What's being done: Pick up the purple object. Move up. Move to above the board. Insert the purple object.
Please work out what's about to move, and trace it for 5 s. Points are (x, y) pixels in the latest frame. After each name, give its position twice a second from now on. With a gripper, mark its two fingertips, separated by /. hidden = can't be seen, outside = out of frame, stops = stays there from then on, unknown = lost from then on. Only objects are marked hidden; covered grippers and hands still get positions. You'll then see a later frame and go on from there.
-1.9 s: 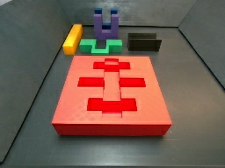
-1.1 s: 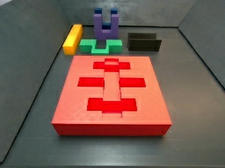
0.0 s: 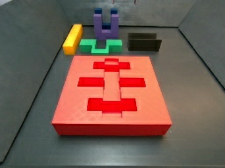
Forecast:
purple U-shaped block: (106, 27) (106, 27) (106, 27) (106, 27) (106, 27) (106, 27) (106, 27) (106, 26) (106, 26) (108, 25) (107, 15)
gripper: (135, 3)/(114, 2) (133, 9)/(112, 8) (125, 13)/(104, 11) (126, 16)/(107, 14) (126, 22)/(106, 20) (125, 20)/(105, 18) (125, 21)/(105, 19) (120, 20)/(111, 19) (120, 20)/(111, 19) (121, 18)/(112, 18) (120, 9)/(111, 9)

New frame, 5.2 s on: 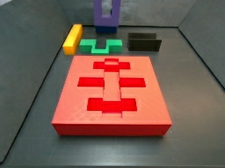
purple U-shaped block: (107, 12) hidden hidden hidden (93, 0) (90, 5) (103, 26) (116, 47) (116, 69) (114, 84) (115, 87)
gripper: (121, 3)/(111, 3) outside outside outside outside outside outside (155, 24)/(129, 26) (148, 56)/(125, 57) (143, 73)/(121, 74) (144, 76)/(123, 77)

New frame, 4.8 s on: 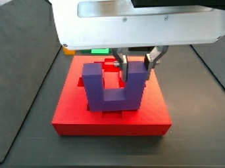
purple U-shaped block: (115, 87) (115, 87) (117, 85) (118, 83) (113, 83) (107, 87) (112, 86) (119, 83) (121, 80) (123, 85) (126, 76)
gripper: (145, 76)/(124, 77) (144, 75)/(123, 76) (147, 69)/(127, 70) (146, 70)/(126, 70) (142, 69)/(122, 69) (136, 76)/(115, 76) (142, 74)/(121, 74) (150, 71)/(128, 71) (153, 65)/(131, 65) (152, 72)/(130, 74) (156, 65)/(135, 66)

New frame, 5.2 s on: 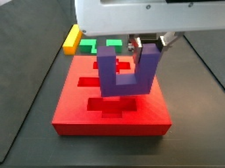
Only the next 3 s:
purple U-shaped block: (127, 71) (123, 77) (125, 79) (118, 83) (113, 88) (113, 94) (113, 100)
gripper: (155, 57)/(135, 59) (152, 64)/(131, 66) (155, 65)/(133, 67) (148, 70)/(127, 71) (141, 78)/(120, 78) (139, 86)/(119, 86) (140, 93)/(121, 93)

